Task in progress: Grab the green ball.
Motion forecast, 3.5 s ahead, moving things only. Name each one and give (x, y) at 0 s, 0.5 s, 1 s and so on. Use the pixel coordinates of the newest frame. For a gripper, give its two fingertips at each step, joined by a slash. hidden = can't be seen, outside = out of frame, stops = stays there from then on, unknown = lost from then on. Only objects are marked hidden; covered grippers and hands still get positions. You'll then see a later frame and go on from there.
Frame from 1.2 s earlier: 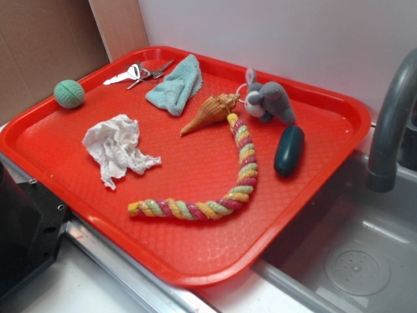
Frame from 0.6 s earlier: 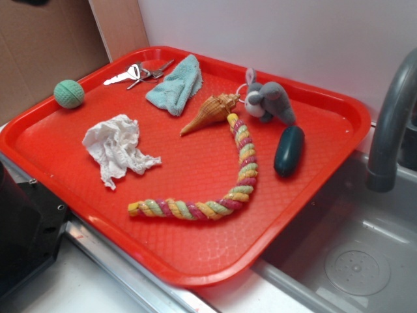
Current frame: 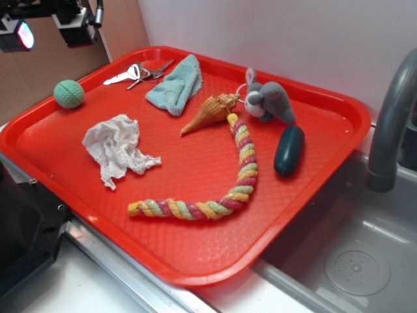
green ball: (69, 94) (69, 94) (69, 94) (69, 94) (70, 94) (63, 72) (58, 43) (62, 28)
robot's right gripper: (30, 48)/(82, 44) (38, 85)/(87, 80) (54, 95)/(96, 82) (42, 93)/(86, 83) (53, 102)/(94, 94) (59, 93)/(87, 87) (47, 34)/(73, 29) (58, 33)/(81, 30)

